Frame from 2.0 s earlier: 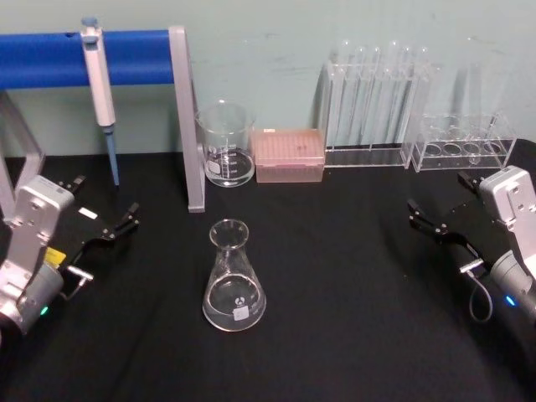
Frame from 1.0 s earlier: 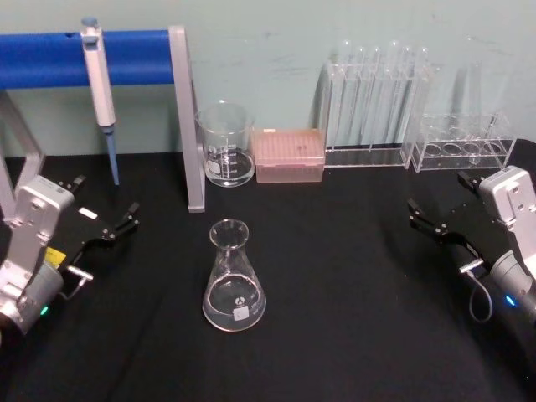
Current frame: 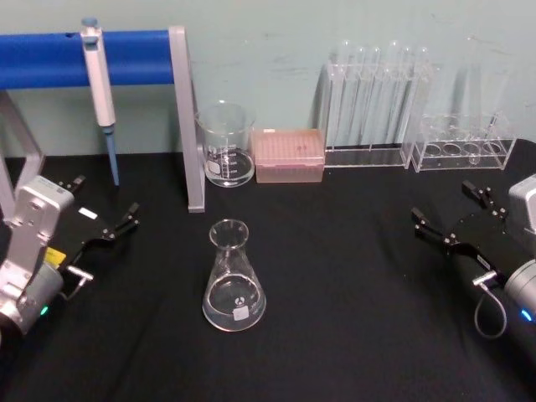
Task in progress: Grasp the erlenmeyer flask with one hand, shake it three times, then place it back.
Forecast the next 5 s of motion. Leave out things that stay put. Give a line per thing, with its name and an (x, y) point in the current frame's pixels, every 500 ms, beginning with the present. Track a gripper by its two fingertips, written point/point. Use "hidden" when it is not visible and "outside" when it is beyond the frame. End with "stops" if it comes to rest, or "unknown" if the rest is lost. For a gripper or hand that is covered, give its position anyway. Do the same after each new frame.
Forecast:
robot's right gripper: (421, 212)/(469, 187) (396, 228)/(441, 196) (360, 249)/(399, 210) (329, 266)/(364, 221) (304, 280)/(336, 233) (290, 280)/(320, 233) (275, 278)/(303, 231) (257, 276)/(283, 229) (240, 273)/(264, 226) (226, 269)/(250, 222) (218, 268)/(241, 221)

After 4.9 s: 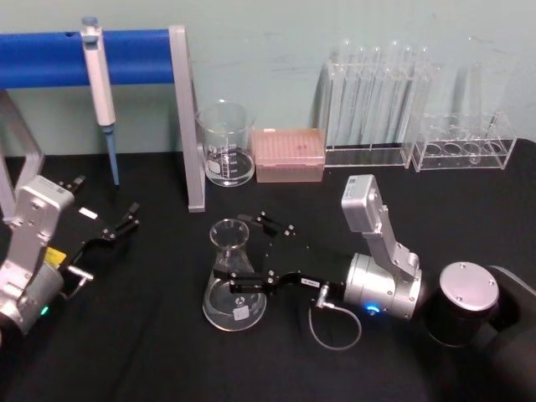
glass erlenmeyer flask: (234, 280) (234, 280) (234, 280) (234, 280) (234, 280) (234, 280) (234, 278) (234, 277) (233, 275) (244, 243) (260, 215)
robot's right gripper: (219, 268)/(242, 221) (217, 266)/(240, 220) (215, 267)/(238, 221) (215, 267)/(238, 221) (215, 267)/(238, 221) (215, 267)/(238, 221) (218, 258)/(233, 228) (221, 253)/(231, 232) (221, 253)/(231, 232) (230, 222)/(243, 201) (254, 182)/(271, 164)

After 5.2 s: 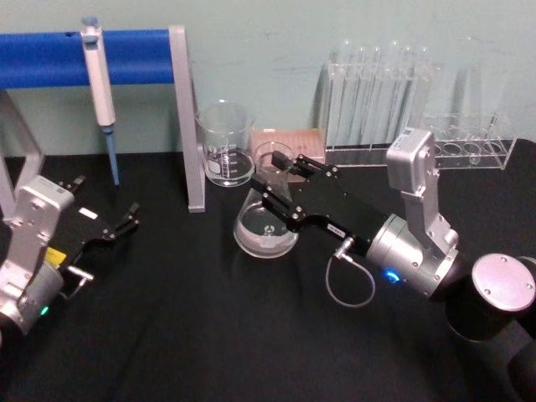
glass erlenmeyer flask: (267, 205) (271, 204) (272, 207) (273, 207) (273, 208) (264, 213) (228, 233) (213, 241) (246, 220) (310, 188) (367, 178)
robot's right gripper: (259, 178)/(277, 160) (265, 177)/(283, 159) (266, 178)/(284, 161) (267, 178)/(285, 161) (267, 179)/(286, 162) (256, 184)/(274, 166) (217, 206)/(232, 184) (197, 218)/(212, 195) (223, 196)/(240, 175) (309, 157)/(330, 141) (376, 147)/(399, 134)

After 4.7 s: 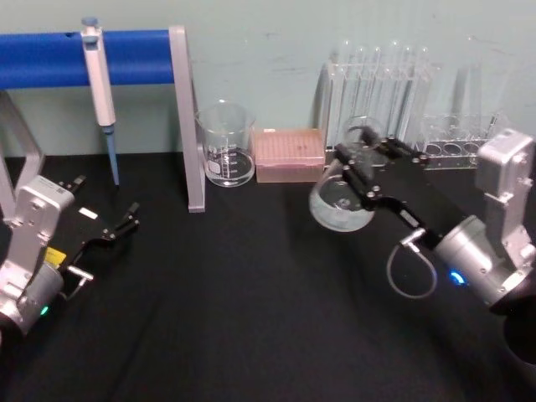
glass erlenmeyer flask: (347, 179) (380, 178) (344, 183) (269, 205) (218, 223) (224, 218) (303, 190) (379, 179) (395, 180) (351, 190) (292, 205)
robot's right gripper: (345, 149)/(367, 135) (379, 147)/(403, 135) (340, 154)/(362, 140) (258, 176)/(277, 157) (208, 195)/(226, 174) (217, 189)/(234, 169) (293, 158)/(313, 141) (391, 146)/(414, 134) (403, 150)/(427, 138) (344, 156)/(366, 142) (265, 178)/(284, 161)

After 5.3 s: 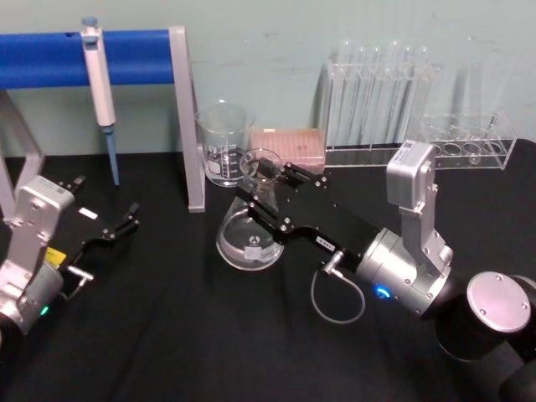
glass erlenmeyer flask: (253, 214) (250, 216) (248, 217) (248, 228) (252, 246) (254, 256) (255, 264) stops
robot's right gripper: (245, 186)/(263, 167) (242, 187)/(260, 168) (240, 187)/(258, 168) (238, 200)/(255, 181) (241, 218)/(258, 200) (244, 232)/(260, 214) (243, 238)/(258, 220) stops

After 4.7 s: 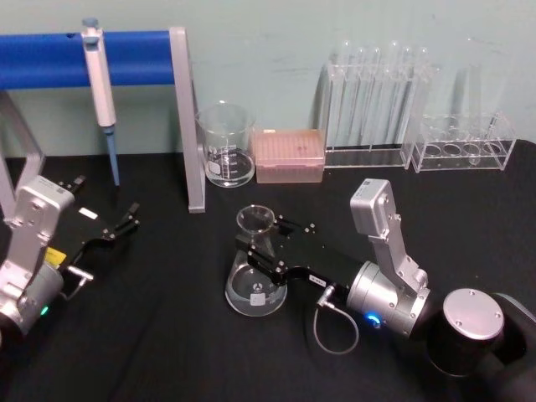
robot's right gripper: (244, 239)/(259, 222) (240, 245)/(263, 219) (235, 251)/(269, 214) (235, 251)/(269, 213) (240, 258)/(273, 219) (274, 271)/(308, 233) (338, 226)/(379, 197) (365, 190)/(411, 172) (352, 208)/(396, 191) stops

